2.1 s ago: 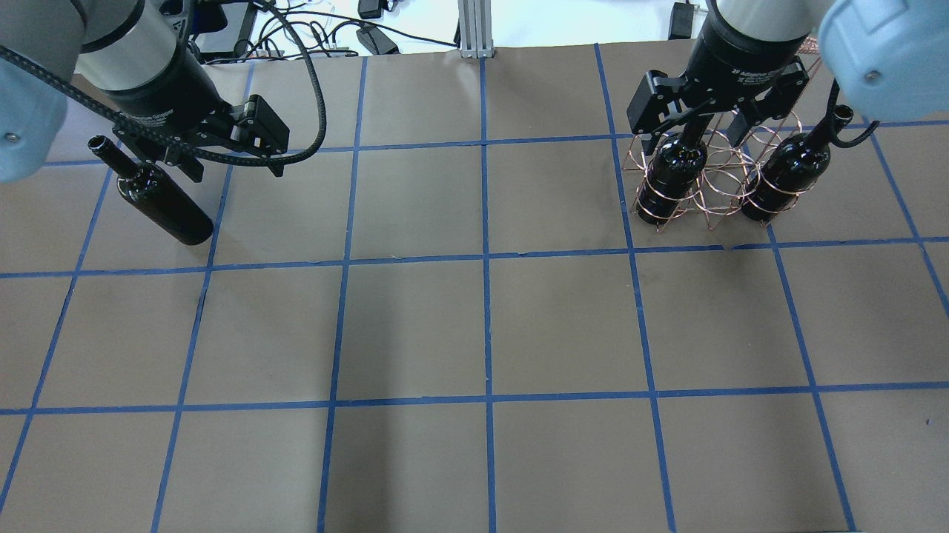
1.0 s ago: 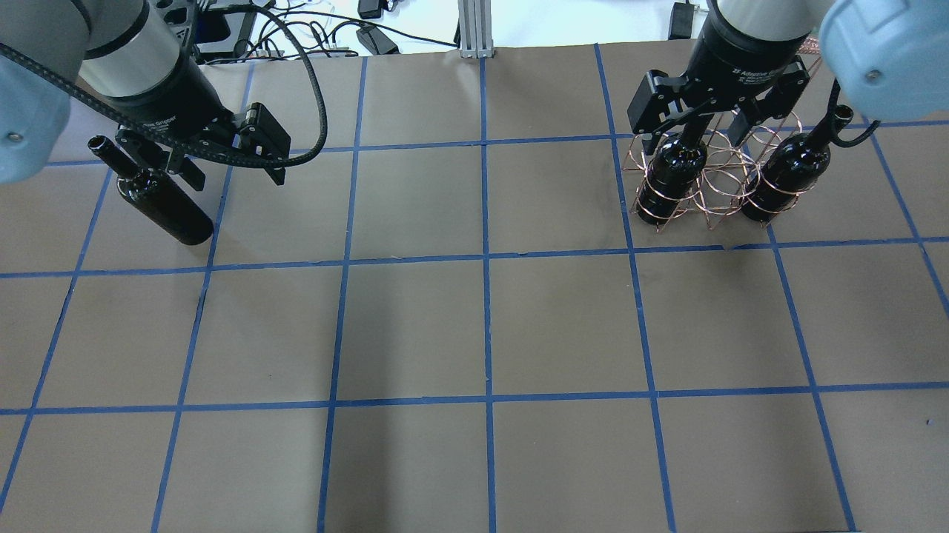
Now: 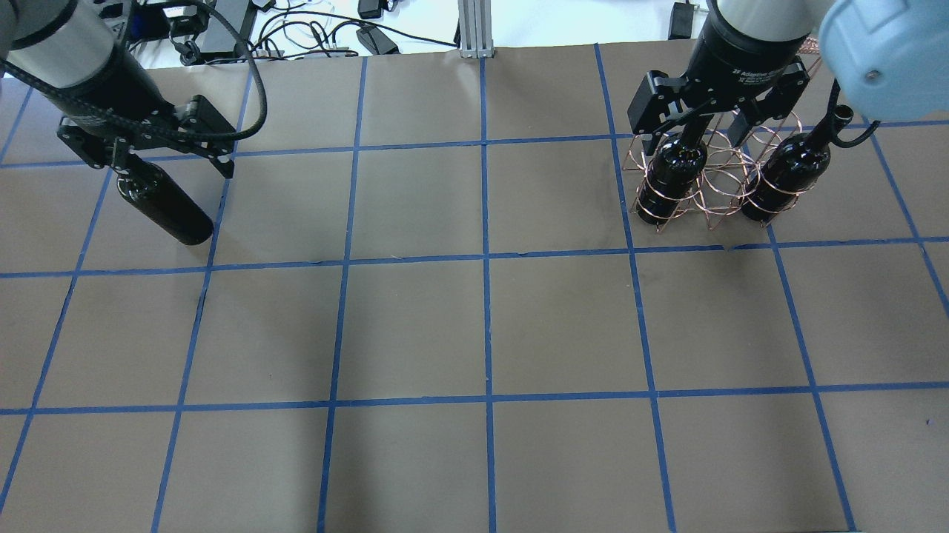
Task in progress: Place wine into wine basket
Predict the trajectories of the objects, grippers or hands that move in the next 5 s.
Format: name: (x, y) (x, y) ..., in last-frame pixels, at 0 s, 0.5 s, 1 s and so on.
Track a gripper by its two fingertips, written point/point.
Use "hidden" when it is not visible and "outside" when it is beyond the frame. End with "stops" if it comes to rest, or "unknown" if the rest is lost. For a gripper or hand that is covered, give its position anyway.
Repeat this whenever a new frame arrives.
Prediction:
dark wine bottle: (159, 198) (159, 198) (159, 198) (159, 198) (159, 198) (159, 198) (160, 198) (161, 198) (162, 198) (178, 182) (220, 165)
robot's left gripper: (122, 166)/(195, 161) (64, 130)/(132, 129) (60, 126)/(120, 127) (88, 144)/(140, 145) (105, 158)/(145, 158) (112, 164)/(144, 165) (112, 166)/(142, 167) (112, 171)/(141, 171) (118, 172)/(137, 172) (123, 152)/(143, 152) (192, 135)/(214, 134)

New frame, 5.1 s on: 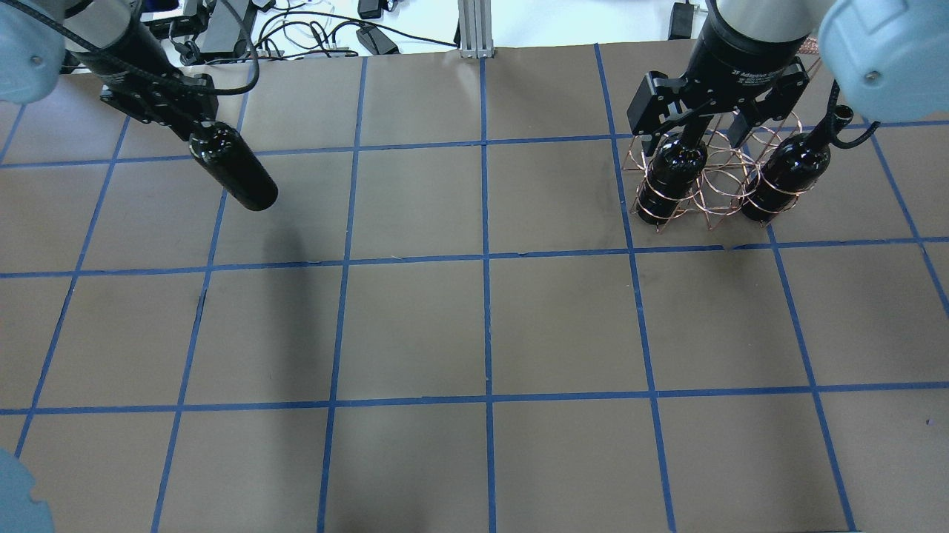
dark wine bottle: (228, 161) (299, 178) (380, 232) (434, 292) (445, 314) (448, 322) stops
robot's left gripper: (212, 136)/(233, 135) (298, 159)/(320, 157) (365, 221)/(388, 219) (414, 271)/(438, 272) (424, 293)/(448, 293) (428, 298)/(452, 299) (430, 300)/(453, 301) (415, 293)/(467, 297) (373, 227)/(447, 229) (258, 153)/(331, 144) (137, 120)/(210, 103)
robot's right gripper: (650, 149)/(729, 142) (649, 149)/(729, 142) (649, 149)/(728, 142) (648, 149)/(727, 142) (648, 149)/(728, 142) (650, 149)/(729, 142) (650, 149)/(729, 142) (650, 148)/(730, 141) (651, 151)/(730, 144) (629, 147)/(709, 144) (525, 143)/(609, 143)

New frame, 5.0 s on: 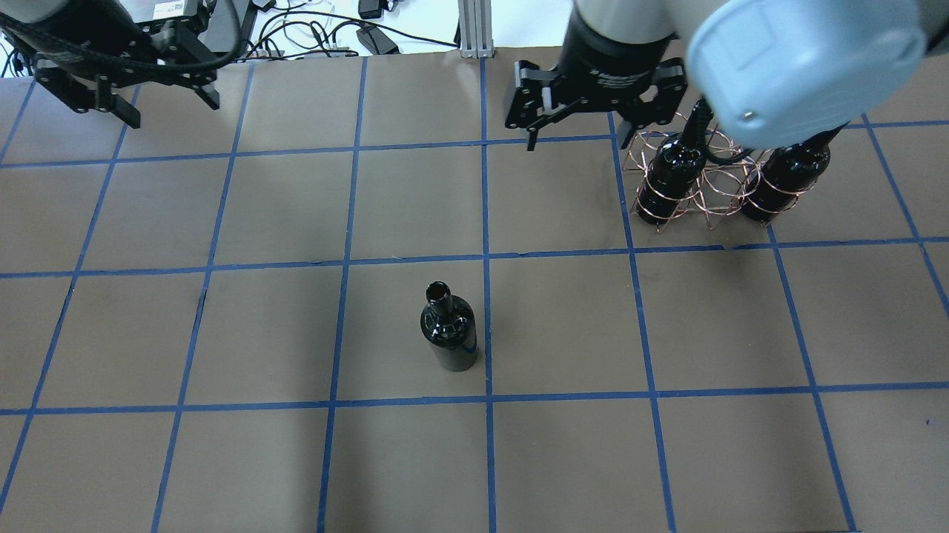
dark wine bottle: (449, 327) (449, 327) (449, 327) (449, 327) (449, 327) (450, 327) (455, 322) (481, 299) (615, 279) (759, 253) (785, 195)
robot's left gripper: (143, 122)/(216, 104) (103, 126)/(177, 108) (99, 134)/(173, 116) (89, 142)/(163, 122) (87, 153)/(162, 134) (78, 157)/(155, 143) (77, 158)/(154, 148) (99, 158)/(177, 149) (161, 155)/(238, 154) (207, 160)/(284, 166) (207, 164)/(284, 172)
robot's right gripper: (535, 142)/(619, 141) (435, 178)/(515, 177) (398, 233)/(469, 229) (404, 279)/(468, 273) (418, 296)/(476, 289) (430, 297)/(461, 294) (430, 298)/(454, 295) (462, 264)/(487, 261) (608, 233)/(636, 228) (780, 196)/(808, 190) (838, 147)/(867, 143)

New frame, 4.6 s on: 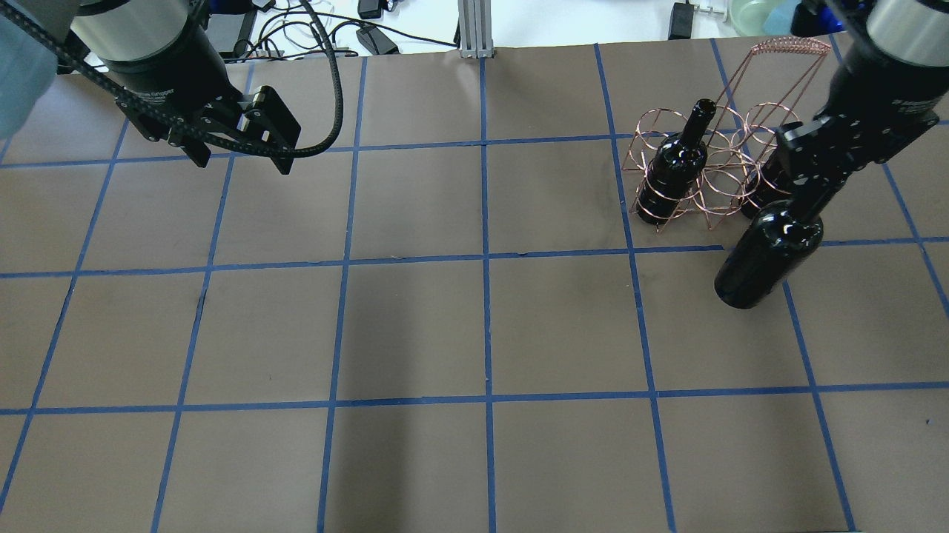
dark wine bottle: (774, 250) (787, 188) (788, 139) (779, 130) (772, 126) (766, 134) (760, 144) (755, 152) (737, 165) (731, 170) (732, 173)
robot's left gripper: (209, 161)/(285, 167) (206, 164)/(282, 172) (195, 164)/(273, 173) (195, 167)/(273, 175) (196, 168)/(273, 177) stops
robot's right gripper: (792, 193)/(820, 188) (840, 135)/(869, 131) (826, 68)/(853, 66) (814, 68)/(840, 65) (808, 62)/(833, 60) (803, 73)/(828, 71) (794, 83)/(818, 80) (786, 98)/(810, 96) (784, 97)/(813, 94) (773, 91)/(832, 84) (764, 82)/(841, 72)

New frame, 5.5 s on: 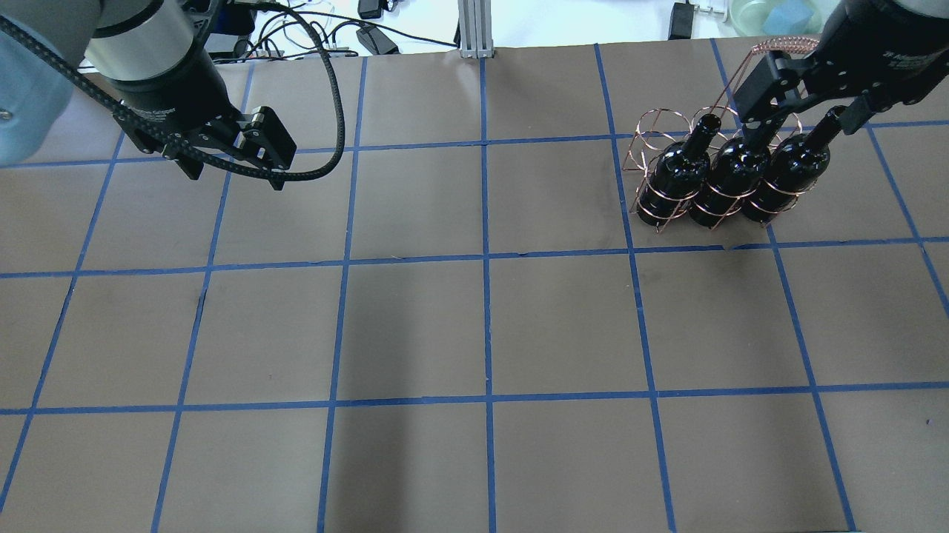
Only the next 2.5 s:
robot's right gripper: (750, 132)/(841, 123) (705, 137)/(796, 133) (669, 131)/(757, 124) (666, 141)/(750, 129) (655, 145)/(738, 138) (653, 159)/(736, 155)

